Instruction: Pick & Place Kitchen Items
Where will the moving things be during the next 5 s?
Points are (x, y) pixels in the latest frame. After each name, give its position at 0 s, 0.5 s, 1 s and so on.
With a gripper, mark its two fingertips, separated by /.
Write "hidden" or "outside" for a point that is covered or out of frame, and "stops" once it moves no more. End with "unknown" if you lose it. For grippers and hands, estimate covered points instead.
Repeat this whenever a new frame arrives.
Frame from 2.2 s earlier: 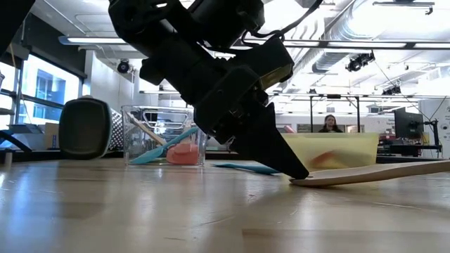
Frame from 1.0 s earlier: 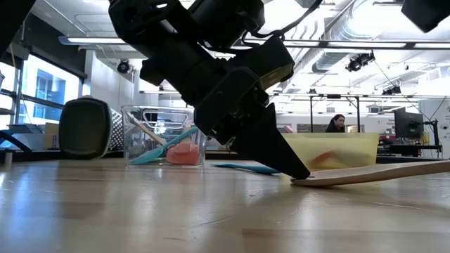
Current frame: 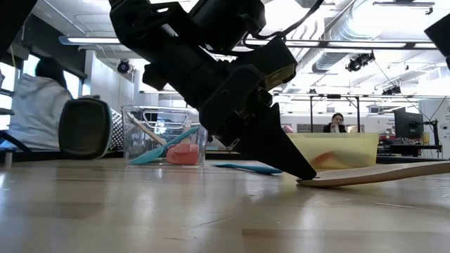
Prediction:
wooden spoon: (399, 171) (399, 171) (398, 171) (398, 171) (397, 171) (386, 110) hidden hidden hidden hidden (344, 22)
robot's left gripper: (286, 204)/(286, 204) (286, 204)/(286, 204) (286, 204)/(286, 204) (285, 204)/(285, 205) (289, 141)/(289, 141) outside outside outside outside outside outside
robot's right gripper: outside outside outside outside outside outside outside outside outside outside (332, 47)/(335, 47)

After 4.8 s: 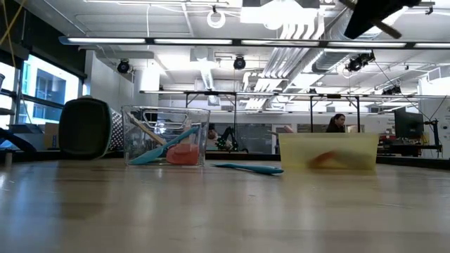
wooden spoon: (353, 6) (331, 44) (309, 82) (308, 101) (311, 114) (315, 125) (316, 143) stops
robot's right gripper: (347, 35)/(350, 36) (325, 88)/(328, 88) (323, 112)/(325, 112) (331, 130)/(333, 130) (329, 139)/(331, 139) (337, 147)/(340, 147) (330, 148)/(339, 149) (326, 125)/(335, 128) (317, 49)/(317, 66) outside outside

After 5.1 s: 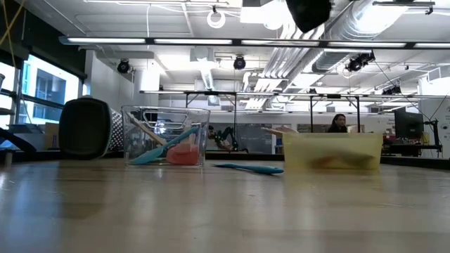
robot's left gripper: outside outside (162, 5)/(162, 5) (139, 36)/(139, 36) (116, 41)/(116, 41) (109, 38)/(109, 38) (113, 38)/(113, 38) (117, 39)/(117, 39) stops
robot's right gripper: outside (243, 38)/(246, 46) (231, 87)/(236, 92) (233, 127)/(239, 128) (228, 124)/(235, 128) (230, 129)/(241, 133) (225, 126)/(236, 130) (223, 124)/(236, 129) (216, 121)/(236, 131) (214, 119)/(235, 128) (222, 141)/(244, 147)

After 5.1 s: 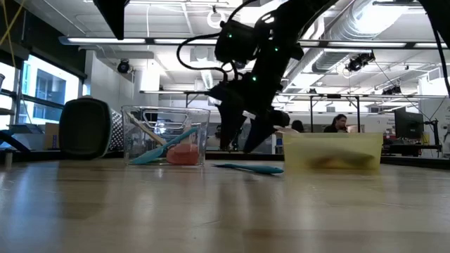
teal silicone spoon: (247, 168) (247, 168) (247, 168) (247, 168) (249, 168) (255, 167) (259, 163) (282, 152) (305, 140) (306, 48) (352, 7)
robot's left gripper: (120, 40)/(120, 40) (122, 40)/(122, 40) (122, 40)/(122, 40) (123, 40)/(123, 40) (123, 40)/(123, 40) (123, 40)/(123, 40) (123, 40)/(123, 40) (120, 39)/(120, 39) (118, 29)/(118, 29) outside outside
robot's right gripper: (222, 144)/(244, 150) (216, 149)/(237, 153) (215, 149)/(235, 150) (217, 167)/(237, 165) (230, 179)/(245, 175) (235, 180)/(245, 177) (239, 178)/(244, 177) (244, 164)/(248, 162) (250, 157)/(253, 154) (226, 40)/(229, 44) outside

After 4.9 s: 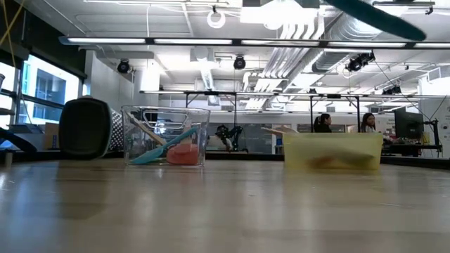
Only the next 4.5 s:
teal silicone spoon: (352, 7) hidden hidden hidden hidden hidden hidden (160, 8) (165, 25) (163, 82)
robot's left gripper: outside outside outside outside outside outside outside outside (173, 16)/(173, 17) (166, 94)/(165, 94)

